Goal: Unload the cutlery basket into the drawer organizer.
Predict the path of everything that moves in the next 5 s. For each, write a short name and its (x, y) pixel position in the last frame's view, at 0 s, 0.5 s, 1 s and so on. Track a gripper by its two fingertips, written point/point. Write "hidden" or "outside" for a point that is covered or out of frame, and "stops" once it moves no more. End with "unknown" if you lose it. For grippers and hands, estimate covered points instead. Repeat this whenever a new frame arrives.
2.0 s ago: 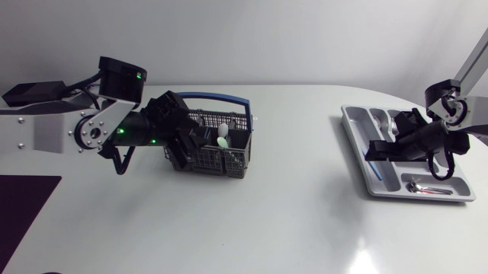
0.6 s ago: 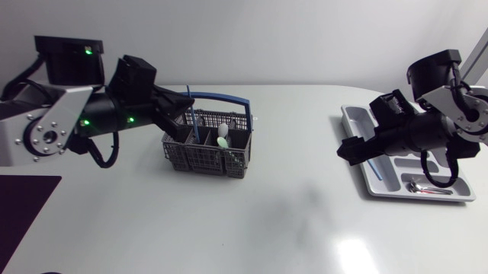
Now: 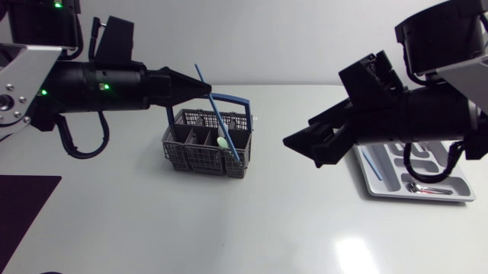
blue chopstick: (217, 113) (235, 123) (250, 132) (253, 133) (272, 143) (313, 152) (355, 161) (370, 161) stops
light green plastic spoon: (228, 150) (228, 150) (228, 150) (228, 150) (228, 150) (228, 150) (228, 150) (228, 150) (229, 149) (230, 146) (244, 151)
robot's left gripper: (211, 88)/(212, 88) (243, 104)/(243, 104) (247, 106)/(248, 106) (246, 102)/(250, 101) (194, 42)/(205, 34) (204, 108)/(217, 109) (211, 139)/(223, 141) (214, 140)/(225, 141) (220, 140)/(227, 141) (229, 134)/(229, 134) (222, 90)/(223, 90)
robot's right gripper: (282, 145)/(310, 125) (249, 144)/(271, 128) (245, 150)/(256, 141) (248, 154)/(249, 153) (284, 148)/(285, 148) (378, 146)/(379, 146) (379, 166)/(384, 166) (367, 158)/(393, 155) (358, 153)/(388, 148) (357, 153)/(388, 147) (339, 143)/(368, 132)

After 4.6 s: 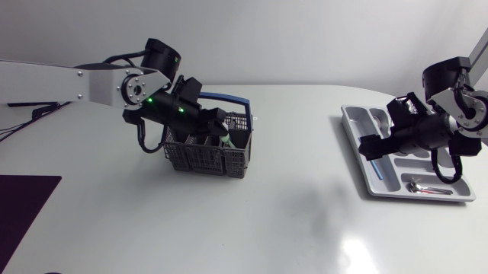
light green plastic spoon: (230, 145) (246, 151) (261, 157) (270, 169) (275, 182) (286, 192) (321, 181) (380, 144) (418, 141) (434, 166) (434, 186)
robot's left gripper: (228, 133)/(229, 133) (222, 88)/(222, 88) (258, 132)/(258, 133) (272, 166)/(273, 166) (278, 177)/(278, 177) (274, 165)/(280, 168) (241, 79)/(258, 80) (211, 101)/(227, 107) (204, 112)/(220, 120) (203, 112)/(219, 120) (208, 114)/(224, 122)
robot's right gripper: (357, 153)/(387, 147) (336, 142)/(365, 130) (302, 159)/(324, 133) (278, 198)/(290, 164) (273, 196)/(278, 178) (277, 194)/(277, 192) (322, 178)/(322, 178) (380, 141)/(380, 141) (412, 142)/(412, 142) (428, 169)/(428, 169) (439, 189)/(439, 184)

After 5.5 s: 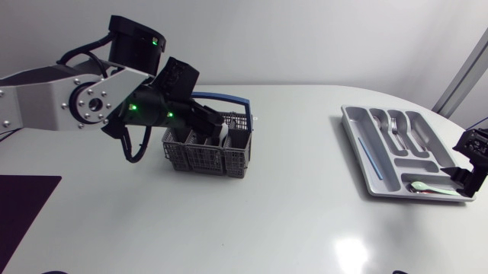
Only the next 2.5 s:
robot's left gripper: (210, 112)/(226, 120) (207, 123)/(221, 129) (217, 119)/(230, 125) (221, 124)/(233, 130) (222, 130)/(230, 135) (224, 132)/(230, 135)
robot's right gripper: (439, 173)/(452, 151) (385, 171)/(404, 151) (355, 184)/(374, 162) (346, 190)/(365, 168) (345, 191)/(364, 169) (343, 197)/(361, 174)

